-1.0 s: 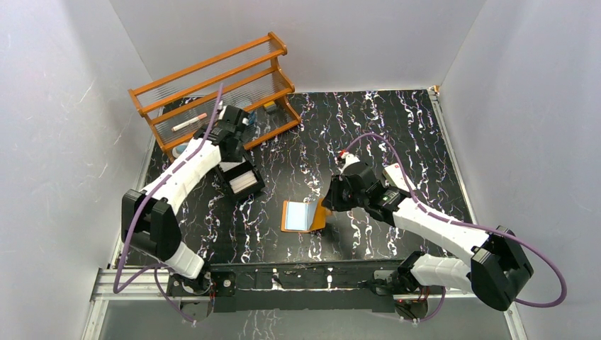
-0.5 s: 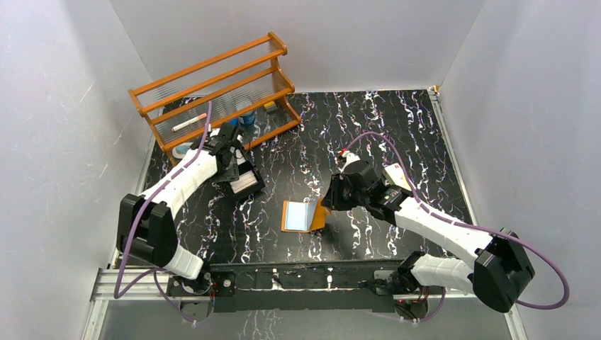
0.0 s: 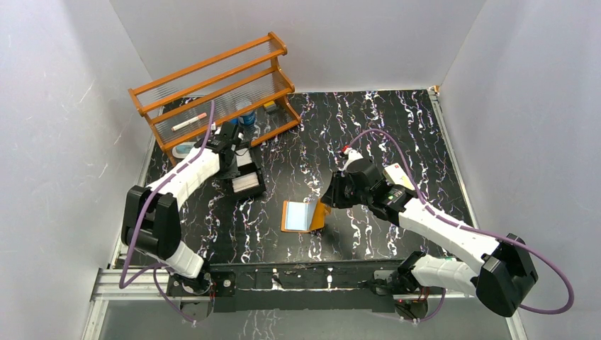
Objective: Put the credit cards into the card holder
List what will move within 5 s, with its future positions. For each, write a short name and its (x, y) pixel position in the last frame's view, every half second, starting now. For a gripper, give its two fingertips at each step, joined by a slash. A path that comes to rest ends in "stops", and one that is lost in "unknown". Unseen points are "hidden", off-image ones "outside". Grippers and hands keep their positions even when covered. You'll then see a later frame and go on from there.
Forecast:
black two-compartment card tray: (243, 174) (273, 163) (292, 156) (292, 156) (292, 156) (304, 165) (323, 179) stops
robot's left gripper: (225, 178)/(227, 178) (258, 161)/(260, 161) (266, 154)/(284, 153) (260, 162)/(276, 160) (272, 156)/(285, 156) (300, 164)/(302, 165) (295, 156)/(306, 158) (277, 190)/(288, 189) (274, 195)/(286, 193) stops
robot's right gripper: (322, 199)/(326, 199) (326, 199)/(330, 199) (325, 186)/(330, 185) (320, 154)/(329, 153) (337, 150)/(345, 151) (347, 152)/(358, 151) (334, 165)/(347, 160) (324, 170)/(337, 160) (320, 177)/(331, 166) (327, 174)/(333, 167) (330, 169)/(332, 166)

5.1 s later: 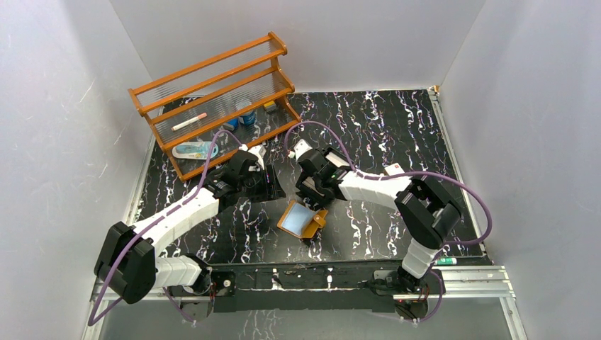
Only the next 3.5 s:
black credit card: hidden hidden hidden hidden hidden (311, 207) (321, 217) (331, 224)
robot's left gripper: (273, 197)/(285, 195) (272, 197)/(284, 195) (269, 199)/(282, 197) (270, 197)/(283, 195) (266, 199)/(280, 198) (269, 212)/(285, 211) (281, 215)/(298, 213) (283, 221)/(299, 219)
robot's right gripper: (330, 169)/(332, 166) (330, 167)/(332, 165) (330, 167)/(330, 167) (318, 170)/(318, 170) (312, 191)/(312, 191) (325, 216)/(325, 216) (325, 219)/(325, 219) (332, 221)/(332, 221)

